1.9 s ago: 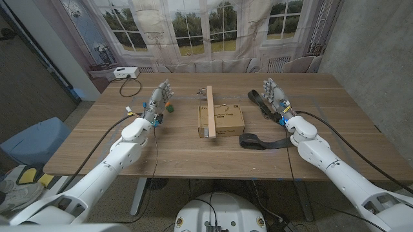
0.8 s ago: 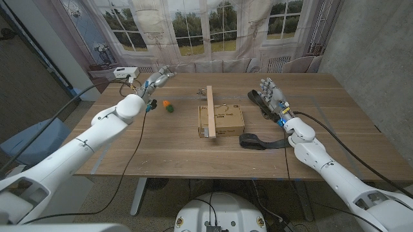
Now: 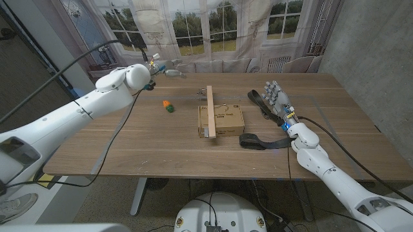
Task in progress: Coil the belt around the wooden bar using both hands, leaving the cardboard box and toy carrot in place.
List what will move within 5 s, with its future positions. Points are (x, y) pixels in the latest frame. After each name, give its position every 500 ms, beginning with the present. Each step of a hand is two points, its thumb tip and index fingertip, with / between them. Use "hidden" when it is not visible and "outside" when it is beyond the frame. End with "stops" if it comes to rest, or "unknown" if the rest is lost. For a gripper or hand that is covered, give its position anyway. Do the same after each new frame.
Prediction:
wooden clip hanger: (210, 111) (210, 111) (210, 111) (210, 111) (210, 111) (210, 111) (210, 111) (210, 111) (210, 111) (216, 111) (227, 107)
left robot hand: (186, 77)/(182, 61) (188, 83)/(191, 61) (190, 84)/(201, 59) (194, 86)/(211, 63) (198, 92)/(217, 71) (202, 97)/(222, 79) (203, 100)/(221, 84) (205, 102)/(221, 88) (205, 102)/(219, 96) (206, 102)/(214, 98) (210, 102)/(216, 97)
right robot hand: (263, 95)/(274, 81) (263, 95)/(275, 82) (264, 96)/(276, 83) (266, 97)/(278, 84) (268, 95)/(279, 81) (269, 91)/(279, 77) (266, 84)/(277, 71) (265, 79)/(277, 67) (267, 78)/(278, 66) (269, 78)/(280, 66) (270, 78)/(281, 65)

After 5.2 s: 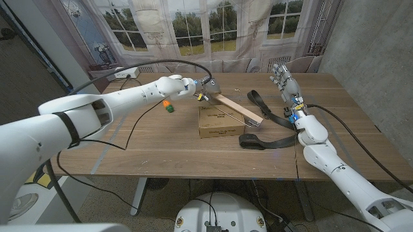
wooden clip hanger: (232, 106) (237, 101) (237, 97) (237, 92) (239, 86) (242, 80) (245, 74) stops
black belt with buckle: (265, 126) (265, 126) (265, 126) (265, 126) (265, 126) (265, 126) (265, 126) (268, 129) (270, 132) (273, 141) (276, 150)
left robot hand: (212, 102)/(217, 97) (212, 97)/(218, 91) (214, 91)/(218, 85) (214, 86)/(218, 80) (215, 82)/(219, 75) (216, 79)/(220, 72) (217, 75)/(221, 69) stops
right robot hand: (270, 77)/(281, 65) (272, 78)/(280, 66) (273, 83)/(272, 72) (268, 88)/(267, 81) (266, 98)/(268, 92) (269, 112)/(272, 104) (271, 126)/(276, 115) (274, 135)/(276, 126) (277, 145)/(277, 136) (280, 151)/(278, 144) (279, 150)/(277, 139)

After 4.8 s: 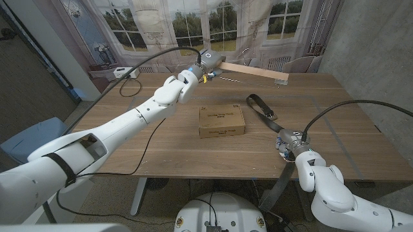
wooden clip hanger: (248, 72) (246, 72) (244, 72) (242, 71) (240, 70) (239, 69) (240, 68) (239, 64) (228, 60) (221, 68) (221, 70)
black belt with buckle: (274, 149) (278, 151) (279, 153) (275, 156) stops
left robot hand: (218, 74)/(222, 68) (218, 75)/(221, 69) (216, 75)/(220, 69) (214, 74)/(219, 68) (212, 74)/(217, 68) (212, 73)/(216, 67) (212, 72)/(217, 67) (210, 70)/(215, 65) (198, 70)/(203, 66) (192, 75)/(195, 70) (194, 75)/(197, 70)
right robot hand: (281, 154)/(277, 145) (275, 145)/(277, 129) (276, 123)/(291, 103) (270, 114)/(282, 101) (257, 123)/(265, 109) (261, 134)/(260, 119) (267, 140)/(263, 136) (269, 137)/(264, 135) (270, 122)/(266, 117) (274, 110)/(272, 106) (278, 105)/(274, 100)

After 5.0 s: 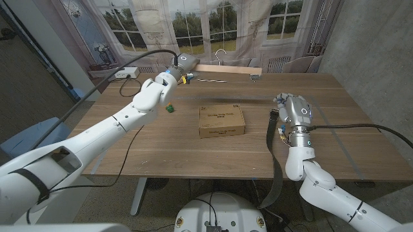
wooden clip hanger: (221, 70) (218, 66) (210, 66) (202, 67) (199, 65) (199, 64) (197, 63) (197, 62) (199, 61) (201, 61) (204, 62)
left robot hand: (194, 75)/(197, 70) (190, 70)/(193, 66) (186, 67)/(186, 63) (182, 66)/(179, 61) (178, 65)/(176, 60) (175, 66)/(174, 59) (172, 66)/(173, 59) (172, 66)/(172, 58) (173, 65)/(174, 58) (176, 65)/(177, 57) (178, 65)/(179, 58)
right robot hand: (278, 105)/(274, 100) (271, 100)/(274, 93) (262, 101)/(271, 93) (254, 111)/(269, 104) (256, 118)/(272, 111) (265, 118)/(277, 111) (264, 115)/(278, 111) (268, 114)/(280, 113) (270, 112)/(279, 110) (268, 113)/(275, 108) (267, 113)/(274, 107)

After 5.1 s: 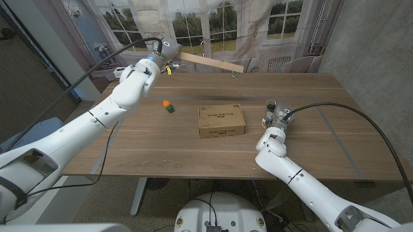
wooden clip hanger: (204, 62) (206, 63) (213, 65) (223, 66) (229, 63) (232, 64) (234, 67) (235, 67) (231, 65) (227, 61) (228, 56)
black belt with buckle: (278, 153) (279, 150) (278, 143) (277, 134) (273, 124) (265, 113) (257, 104) (255, 100) (258, 105) (260, 109) (261, 110)
left robot hand: (179, 66)/(179, 58) (181, 67)/(182, 59) (188, 69)/(189, 61) (197, 71)/(199, 63) (204, 71)/(205, 64) (209, 72)/(210, 64) (210, 74)/(213, 67) (207, 76)/(212, 68) (202, 77)/(207, 66) (198, 77)/(203, 64) (198, 76)/(203, 61)
right robot hand: (267, 113)/(274, 107) (276, 103)/(282, 99) (277, 88)/(284, 84) (276, 71)/(285, 68) (270, 54)/(279, 53) (257, 36)/(266, 35) (248, 19)/(257, 17) (246, 12)/(255, 11) (248, 22)/(257, 20) (248, 34)/(254, 27) (237, 43)/(245, 38)

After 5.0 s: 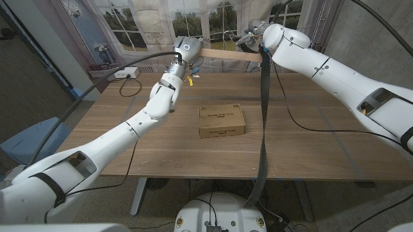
wooden clip hanger: (228, 56) (233, 52) (234, 52) (235, 52) (235, 50) (234, 48) (232, 46) (232, 45) (232, 43) stops
left robot hand: (198, 76)/(203, 61) (205, 74)/(208, 60) (207, 73)/(210, 59) (207, 71)/(211, 59) (209, 68)/(211, 56) (209, 67)/(211, 55) (209, 66)/(210, 54) (210, 64)/(210, 52) (211, 63)/(211, 50) (213, 63)/(213, 50) (215, 62)/(214, 50)
right robot hand: (237, 43)/(245, 38) (232, 43)/(239, 39) (226, 42)/(236, 39) (230, 30)/(242, 39) (250, 19)/(258, 34) (268, 16)/(272, 31) (274, 35)/(278, 50) (273, 56)/(273, 72) (272, 68)/(264, 85) (258, 78)/(250, 91) (245, 98)/(240, 100)

